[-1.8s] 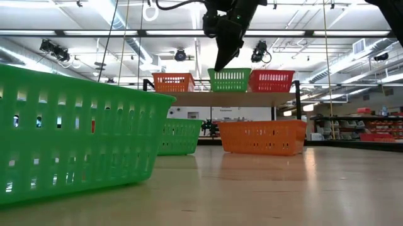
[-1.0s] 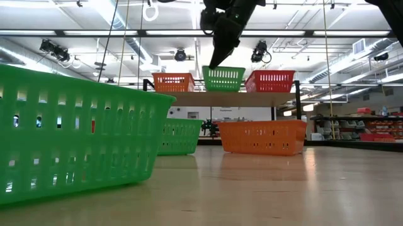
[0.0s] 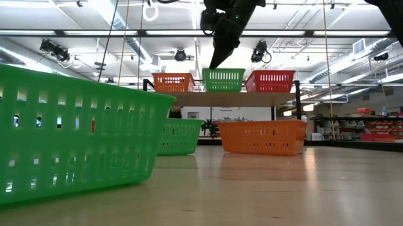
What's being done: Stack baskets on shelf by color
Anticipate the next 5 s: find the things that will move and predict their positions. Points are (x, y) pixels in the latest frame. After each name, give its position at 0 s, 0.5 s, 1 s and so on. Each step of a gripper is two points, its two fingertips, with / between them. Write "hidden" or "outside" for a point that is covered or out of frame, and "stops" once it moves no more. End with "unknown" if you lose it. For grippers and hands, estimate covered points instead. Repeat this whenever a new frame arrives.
robot's left gripper: outside outside outside (161, 45)/(159, 37) (169, 67)/(166, 65) (172, 84)/(169, 81) (172, 81)/(169, 78) (169, 82)/(166, 79) (164, 84)/(163, 83) (165, 80)/(164, 78) (163, 37)/(162, 32)
robot's right gripper: (211, 67)/(211, 68) (209, 54)/(209, 55) outside/(225, 5) outside outside outside outside outside outside outside outside

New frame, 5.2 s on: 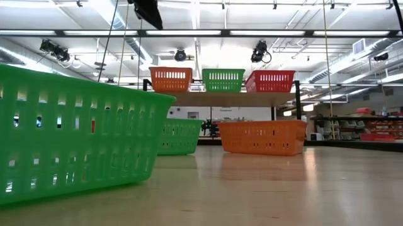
robot's left gripper: (161, 28)/(160, 22) (161, 70)/(158, 66) (160, 80)/(158, 77) (164, 77)/(163, 75) (149, 55)/(144, 48) (135, 9)/outside outside outside outside outside outside
robot's right gripper: outside outside outside outside outside outside outside outside/(269, 0) outside (253, 13)/(254, 28) (325, 21)/(321, 40)

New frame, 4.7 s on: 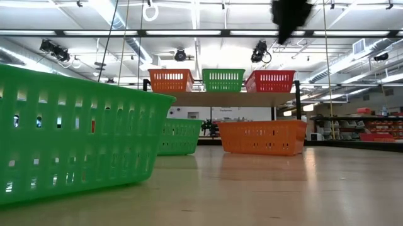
green plastic basket: (157, 136) (157, 136) (157, 136) (157, 136) (156, 136) (155, 136) (160, 101) (178, 36) (179, 16) (179, 32) (206, 33)
robot's left gripper: outside (113, 12)/(103, 2) (109, 88)/(91, 84) (115, 94)/(89, 92) (123, 112)/(97, 115) (119, 125)/(97, 127) (119, 94)/(117, 94) outside (172, 4)/(172, 4) (177, 13)/(176, 13) (212, 16)/(212, 16)
robot's right gripper: (288, 34)/(285, 47) outside/(329, 18) outside outside outside outside outside outside outside outside outside

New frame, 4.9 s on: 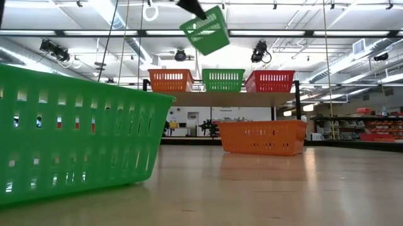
green plastic basket: (205, 31) (211, 41) (217, 50) (222, 60) (222, 60) (223, 60) (223, 61) (221, 67) (219, 74) (219, 79) (219, 79)
robot's left gripper: (205, 17)/(205, 17) (219, 41)/(219, 41) (222, 44)/(222, 44) (224, 42)/(225, 43) (223, 45)/(225, 46) (223, 55)/(224, 56) (223, 56)/(223, 56) (218, 58)/(219, 59) (218, 62)/(219, 63) (223, 45)/(223, 45) (182, 16)/(179, 10)
robot's right gripper: outside outside outside outside outside outside outside outside outside outside outside/(380, 10)

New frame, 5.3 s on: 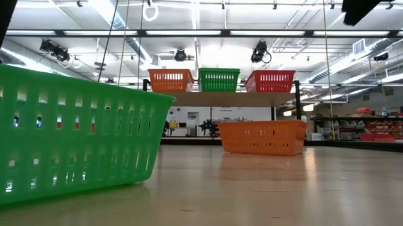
orange plastic basket: hidden hidden hidden hidden (401, 127) (401, 127) (401, 126) (375, 98) (356, 88) (350, 108) (344, 128)
robot's left gripper: outside (265, 33)/(272, 24) (272, 16)/(280, 5) outside outside outside outside outside outside outside (260, 16)/(229, 20)
robot's right gripper: (349, 15)/(350, 28) outside outside outside outside outside outside outside outside (380, 10)/(377, 11) outside

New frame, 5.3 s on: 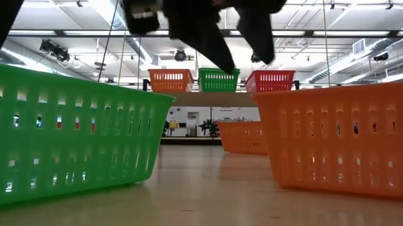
orange plastic basket: (340, 139) (340, 139) (337, 137) (327, 53) (281, 25) (227, 17) (196, 34) (180, 43) (177, 49) stops
robot's left gripper: (267, 58)/(230, 68) (269, 113)/(237, 123) (287, 138)/(262, 150) (278, 74)/(276, 75) outside (219, 6)/(219, 6) (188, 35)/(188, 35) (179, 40)/(179, 40) (176, 45)/(176, 45) (177, 44)/(177, 44) (173, 49)/(173, 49)

